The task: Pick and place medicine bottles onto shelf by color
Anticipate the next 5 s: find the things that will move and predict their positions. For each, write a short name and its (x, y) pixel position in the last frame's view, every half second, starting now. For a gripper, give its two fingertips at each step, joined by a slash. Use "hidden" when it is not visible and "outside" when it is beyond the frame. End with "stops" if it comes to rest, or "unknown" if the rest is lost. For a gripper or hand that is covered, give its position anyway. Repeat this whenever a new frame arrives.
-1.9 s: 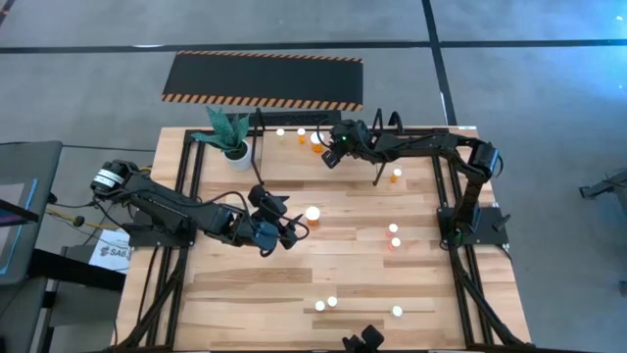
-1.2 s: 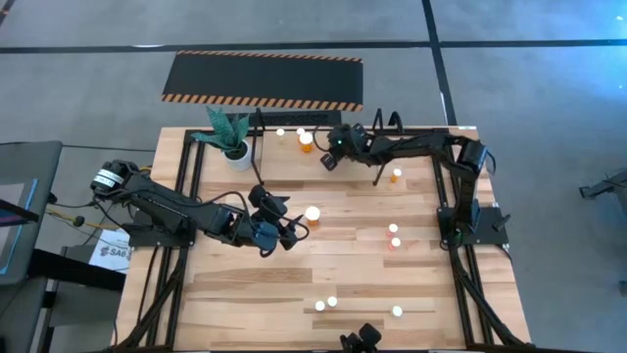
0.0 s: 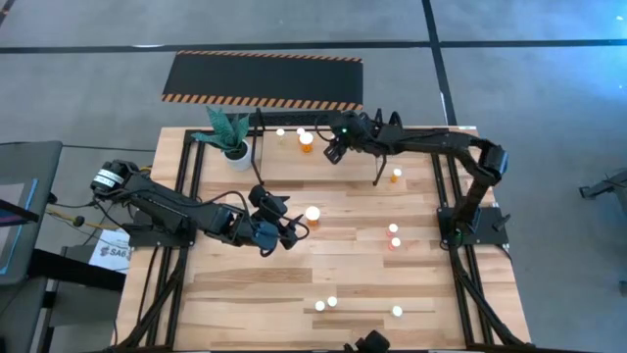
robot's left gripper: (290, 198)/(302, 214) (293, 205)/(303, 222) (271, 224)/(280, 240) (261, 213)/(272, 229) (269, 210)/(280, 224) (274, 212)/(285, 225) (274, 214)/(284, 228) stops
robot's right gripper: (330, 141)/(341, 131) (346, 168)/(355, 155) (387, 204)/(395, 189) (419, 197)/(427, 183) (404, 179)/(415, 170) (401, 180)/(410, 171) (398, 209)/(406, 200) (401, 241)/(413, 232) (395, 245)/(406, 236) (390, 246)/(401, 236) (391, 246)/(398, 239)

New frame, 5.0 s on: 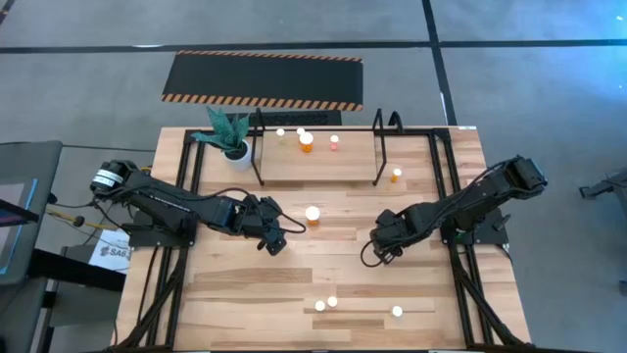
robot's right gripper: (391, 246)/(398, 239) (383, 251)/(389, 244) (352, 223)/(356, 215) (342, 191)/(344, 183) (337, 169)/(339, 161) (336, 159)/(338, 151) stops

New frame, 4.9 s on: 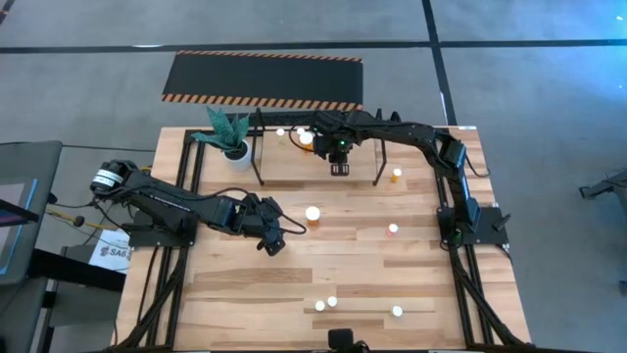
robot's left gripper: (274, 216)/(284, 231) (274, 216)/(284, 231) (274, 216)/(284, 231) (274, 216)/(284, 231) (274, 216)/(284, 231) (274, 216)/(284, 231) (274, 215)/(284, 231) (275, 214)/(286, 228) (275, 216)/(286, 231) (286, 205)/(295, 222) (304, 172)/(309, 191)
robot's right gripper: (334, 161)/(333, 153) (335, 161)/(334, 153) (335, 160)/(334, 151) (336, 160)/(335, 147) (348, 158)/(348, 145) (368, 155)/(371, 142) (401, 200)/(407, 187) (405, 207)/(411, 194) (415, 196)/(423, 184) (410, 191)/(419, 180) (407, 189)/(416, 179)

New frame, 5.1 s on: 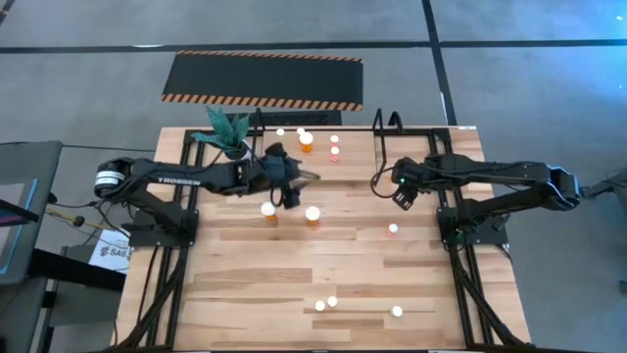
robot's left gripper: (302, 164)/(308, 183) (298, 157)/(305, 175) (301, 135)/(306, 154) (302, 135)/(309, 151) (309, 132)/(315, 148) (316, 134)/(322, 149) (312, 131)/(315, 148) (312, 128)/(314, 148) (308, 132)/(309, 151) stops
robot's right gripper: (403, 188)/(412, 178) (387, 179)/(394, 168) (395, 183)/(401, 171) stops

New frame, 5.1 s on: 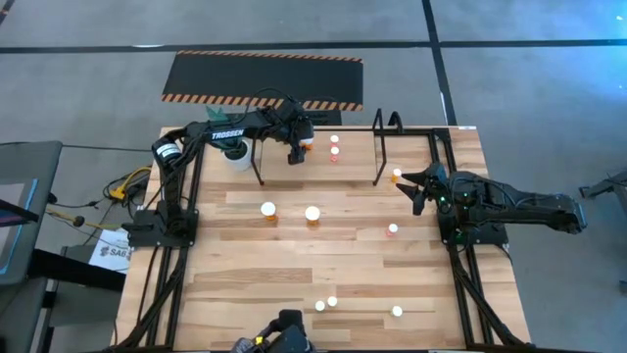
robot's left gripper: (307, 134)/(308, 149) (312, 135)/(313, 147) (316, 135)/(318, 146) stops

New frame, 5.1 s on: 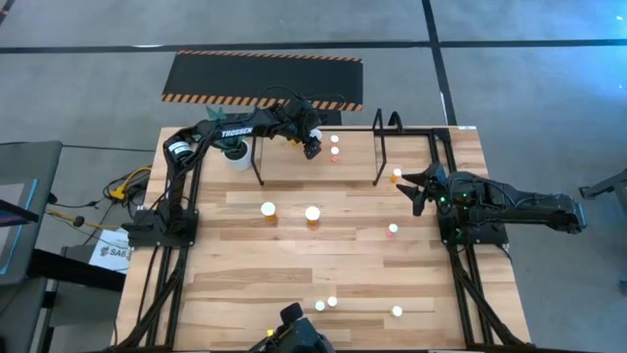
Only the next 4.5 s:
robot's left gripper: (314, 134)/(319, 142) (314, 134)/(319, 143) (313, 134)/(318, 143) (316, 127)/(322, 139) (310, 127)/(316, 139) (289, 156)/(298, 169) (296, 188)/(303, 203) (311, 199)/(318, 220) stops

